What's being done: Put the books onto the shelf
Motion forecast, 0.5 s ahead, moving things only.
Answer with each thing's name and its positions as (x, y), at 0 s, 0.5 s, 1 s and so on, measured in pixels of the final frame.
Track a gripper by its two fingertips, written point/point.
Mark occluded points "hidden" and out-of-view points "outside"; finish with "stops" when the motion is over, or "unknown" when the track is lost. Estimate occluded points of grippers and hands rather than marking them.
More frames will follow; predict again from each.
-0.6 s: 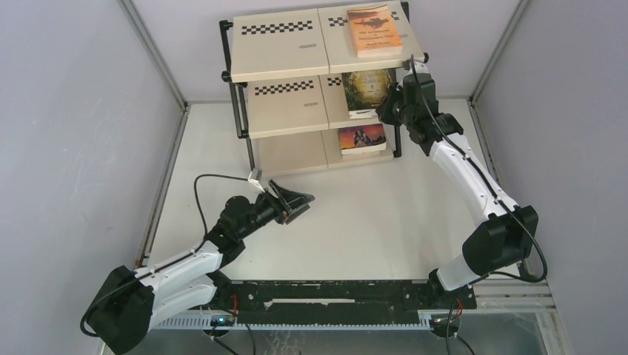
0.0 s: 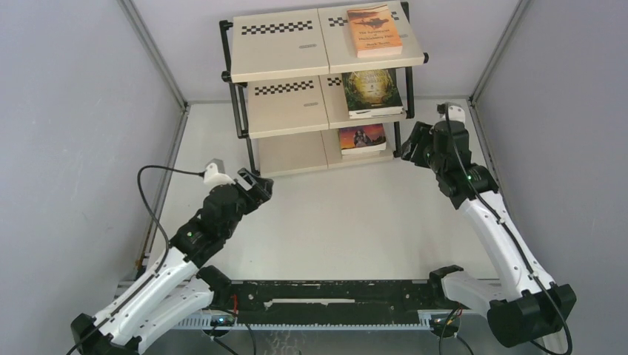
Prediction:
robot's left gripper: (251, 191)/(270, 180) (214, 195)/(237, 183)
robot's right gripper: (405, 146)/(422, 150) (424, 165)/(444, 172)

